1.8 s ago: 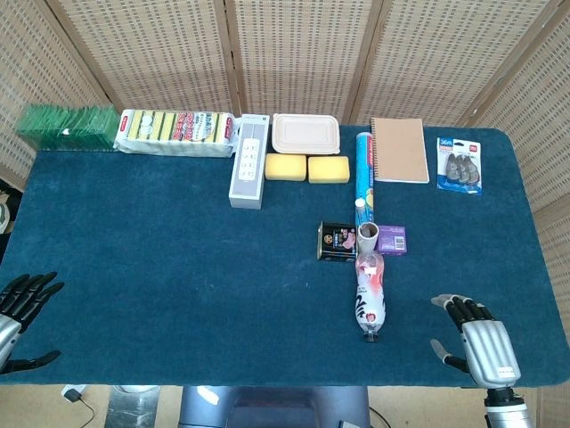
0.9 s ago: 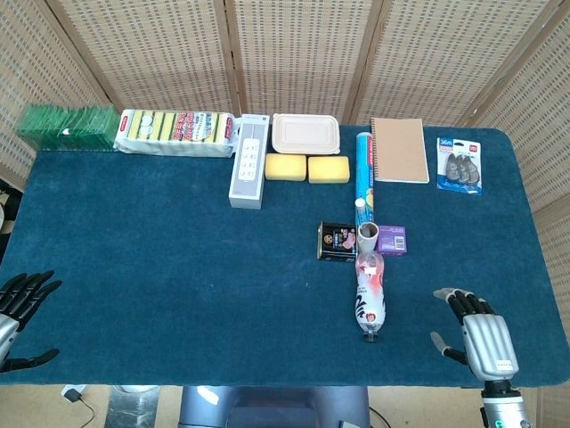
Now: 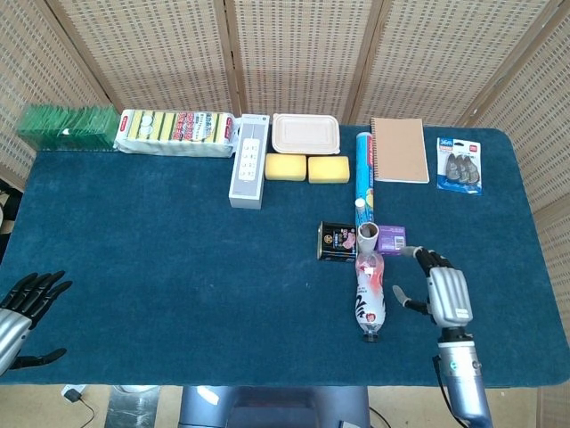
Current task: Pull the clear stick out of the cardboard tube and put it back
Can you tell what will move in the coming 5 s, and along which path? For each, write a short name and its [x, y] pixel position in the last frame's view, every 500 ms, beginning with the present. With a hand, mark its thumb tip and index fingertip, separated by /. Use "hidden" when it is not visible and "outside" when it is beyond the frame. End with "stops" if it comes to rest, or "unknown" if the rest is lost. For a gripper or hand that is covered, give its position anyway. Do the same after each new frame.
right hand: [395, 287]/[402, 251] [380, 270]/[386, 236] [374, 260]/[381, 227] [362, 254]/[371, 218] [358, 245]/[365, 212] [364, 238]/[371, 206] [361, 238]/[367, 205] [356, 237]/[362, 206] [357, 234]/[363, 210] [358, 234]/[363, 214] [353, 235]/[361, 217]

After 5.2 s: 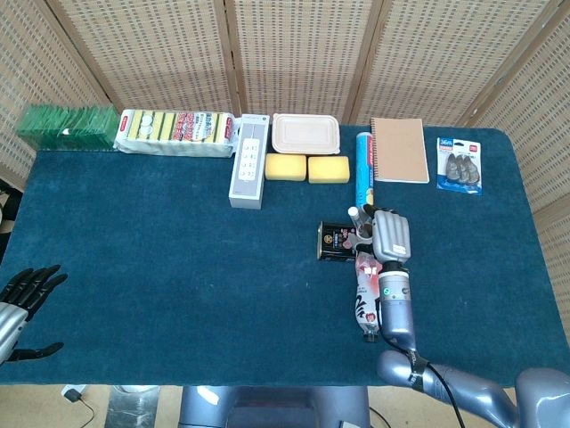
clear stick with white cap: [361, 228] [361, 231] [359, 234] [359, 233] [362, 232] [362, 226] [359, 221] [362, 218] [370, 222] [394, 212] [442, 220]
left hand: [62, 344]/[67, 276] [64, 344]/[69, 276] [63, 344]/[68, 276] [62, 344]/[67, 276] [63, 345]/[67, 277] [63, 346]/[67, 277] [62, 346]/[67, 277] [61, 347]/[66, 277] [61, 349]/[66, 280] [58, 351]/[62, 282] [55, 356]/[60, 286]
right hand: [351, 235]/[361, 218] [350, 235]/[360, 222] [349, 234]/[358, 226] [347, 231]/[357, 224] [349, 223]/[360, 218] [349, 217]/[360, 212] [345, 209]/[356, 204] [349, 203]/[360, 200] [358, 205]/[370, 202] [383, 198]/[395, 195] [429, 208]/[442, 206]

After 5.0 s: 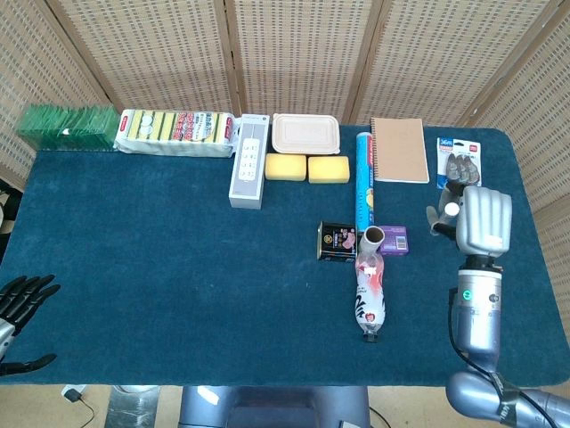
clear stick with white cap: [442, 220] [460, 247] [425, 288] [349, 341] [318, 335] [295, 289] [294, 292] [305, 289] [319, 272] [322, 241] [338, 219]
left hand: [55, 356]/[60, 286] [56, 360]/[62, 290] [58, 361]/[65, 292] [59, 358]/[66, 290] [60, 358]/[67, 290] [60, 359]/[69, 291] [60, 358]/[68, 290] [61, 358]/[70, 290] [63, 355]/[71, 287] [66, 351]/[75, 283] [66, 347]/[73, 278]
right hand: [429, 208]/[442, 206] [446, 234]/[460, 232] [409, 278]/[424, 275] [331, 335]/[345, 331] [299, 329]/[313, 325] [277, 281]/[289, 277] [280, 284]/[289, 279] [294, 282]/[303, 276] [304, 264]/[313, 259] [305, 231]/[316, 226] [324, 207]/[335, 202]

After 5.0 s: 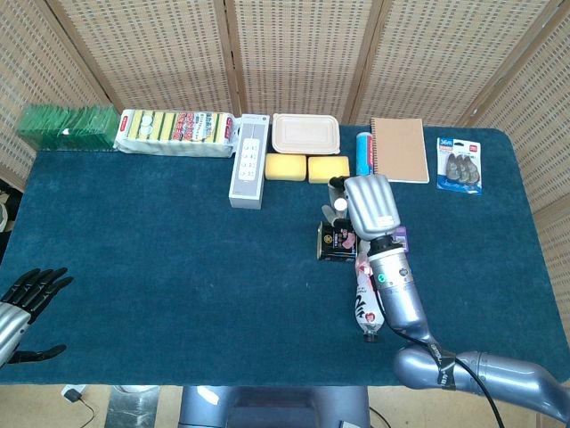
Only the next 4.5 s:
clear stick with white cap: [338, 219] [361, 216] [377, 217] [383, 221] [373, 229] [366, 230] [365, 227] [369, 229] [367, 233] [364, 232]
right hand: [324, 207]/[335, 202] [346, 205]/[356, 200] [365, 206]/[374, 200] [372, 210]/[382, 205] [363, 220]/[372, 215] [353, 221]/[363, 216] [353, 218]/[361, 212] [359, 224]/[367, 217] [356, 228]/[364, 221] [353, 229]/[358, 219]

